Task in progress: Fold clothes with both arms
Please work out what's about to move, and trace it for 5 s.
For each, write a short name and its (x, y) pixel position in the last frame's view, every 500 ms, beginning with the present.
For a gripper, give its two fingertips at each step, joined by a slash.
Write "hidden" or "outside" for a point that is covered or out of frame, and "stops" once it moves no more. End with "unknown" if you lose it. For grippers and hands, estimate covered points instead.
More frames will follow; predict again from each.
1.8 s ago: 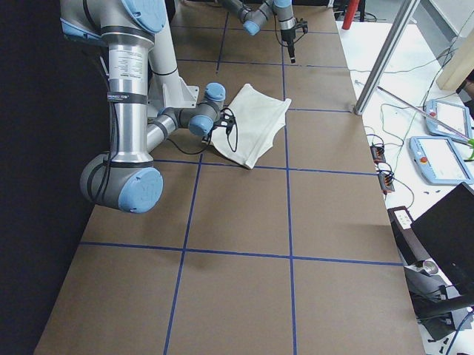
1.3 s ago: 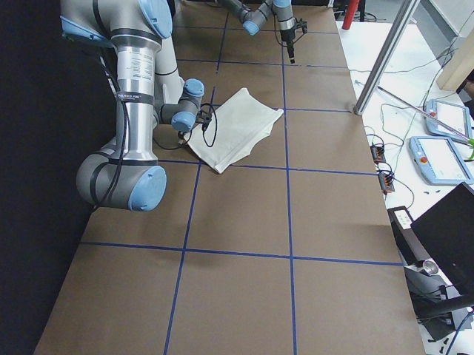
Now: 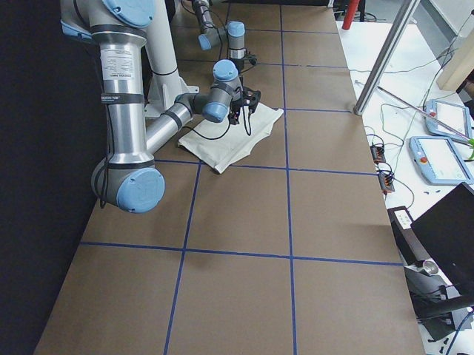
cream white shirt: (231, 130) (231, 130) (231, 130) (242, 124) (256, 116) (268, 112) (275, 111) stops
robot's left gripper: (235, 88)/(238, 94) (238, 90)/(241, 96) (238, 92)/(241, 97) (246, 92)/(246, 92) (281, 85)/(282, 86) (307, 87)/(307, 87) (312, 91)/(313, 91) (315, 82)/(318, 87) (300, 67)/(303, 74) (288, 54)/(290, 60) (286, 53)/(287, 59)
robot's right gripper: (245, 105)/(238, 123) (246, 106)/(239, 123) (246, 106)/(239, 123) (246, 106)/(239, 123) (246, 107)/(239, 124) (247, 109)/(240, 126) (248, 110)/(241, 127) (251, 114)/(244, 130) (257, 114)/(252, 128) (250, 117)/(246, 129) (241, 120)/(238, 130)

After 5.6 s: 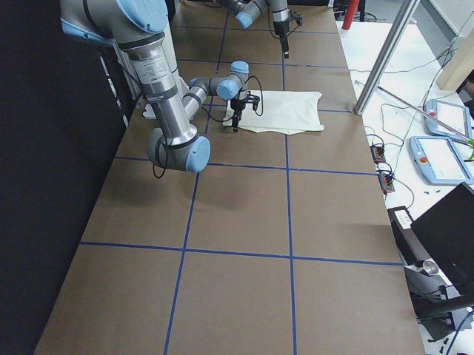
robot's right gripper: (238, 122)/(235, 132) (237, 121)/(234, 131) (237, 122)/(234, 132) (237, 125)/(233, 134) (237, 127)/(234, 136) (240, 132)/(237, 141) (248, 121)/(246, 130) (257, 116)/(256, 126) (264, 122)/(264, 133) (267, 123)/(268, 134) (269, 127)/(269, 138)

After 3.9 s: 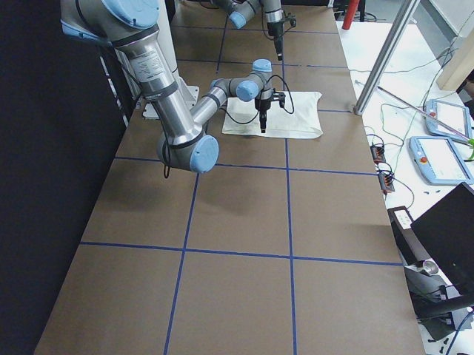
robot's left gripper: (279, 56)/(280, 61) (279, 56)/(280, 61) (279, 56)/(280, 61) (279, 56)/(280, 61) (278, 56)/(279, 62) (259, 70)/(264, 75) (239, 84)/(245, 90) (230, 89)/(235, 95) (229, 90)/(233, 96) stops
robot's right gripper: (263, 122)/(263, 133) (267, 123)/(267, 134) (269, 127)/(268, 137) (271, 132)/(271, 143) (271, 129)/(271, 141) (267, 117)/(267, 130) (264, 109)/(263, 123) stops

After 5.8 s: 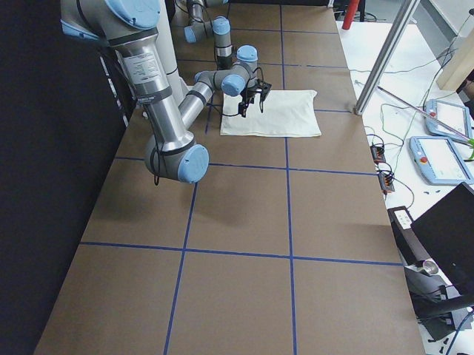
cream white shirt: (270, 113) (270, 113) (269, 113) (269, 112) (268, 112) (268, 112) (269, 114) (265, 112) stops
robot's left gripper: (227, 89)/(228, 90) (227, 89)/(227, 90) (226, 90)/(227, 90) (226, 90)/(226, 90) (226, 90)/(226, 90) (226, 90)/(226, 90) (225, 90)/(225, 91) (224, 90)/(224, 90) (211, 82)/(212, 83) (211, 78)/(211, 78) (241, 72)/(241, 72)
robot's right gripper: (252, 104)/(245, 117) (241, 112)/(230, 122) (233, 119)/(222, 129) (230, 123)/(218, 132) (229, 123)/(218, 132) (228, 124)/(219, 132) (227, 125)/(225, 126) (229, 121)/(229, 121) (221, 112)/(220, 113) (218, 101)/(217, 102) (243, 99)/(243, 100)

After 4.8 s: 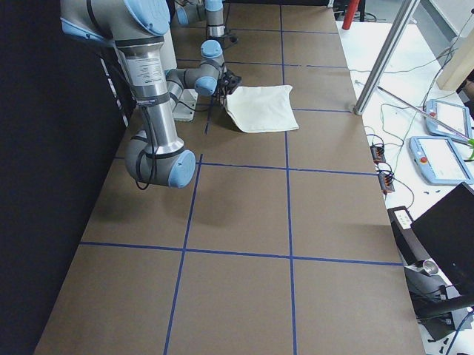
cream white shirt: (260, 109) (268, 110) (275, 112) (280, 112) stops
robot's left gripper: (225, 74)/(225, 74) (260, 77)/(261, 77) (275, 81)/(275, 81) (278, 82)/(279, 82) (292, 78)/(294, 81) (295, 73)/(299, 79) (287, 75)/(291, 79) (282, 75)/(288, 77) (283, 70)/(288, 71) stops
robot's right gripper: (230, 97)/(229, 97) (262, 104)/(262, 105) (283, 107)/(283, 108) (291, 111)/(290, 111) (304, 103)/(295, 111) (307, 97)/(295, 108) (298, 97)/(287, 108) (293, 102)/(284, 113) (292, 112)/(286, 123) (296, 120)/(292, 131) (311, 127)/(307, 139)

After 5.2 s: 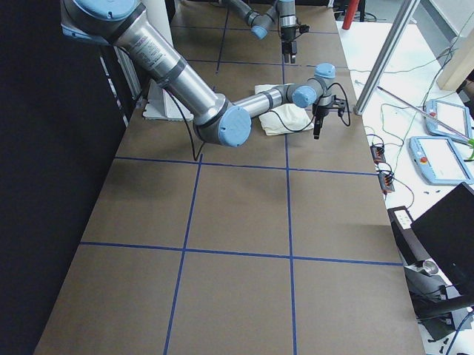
robot's left gripper: (287, 64)/(293, 65) (306, 38)/(308, 41) outside/(314, 8) outside outside outside outside stops
robot's right gripper: (319, 127)/(317, 139) (338, 146)/(339, 161) (327, 188)/(333, 209) (284, 214)/(287, 241) (260, 214)/(260, 242) (254, 213)/(253, 241) (254, 214)/(252, 242) (251, 220)/(249, 248) (258, 228)/(255, 256) stops

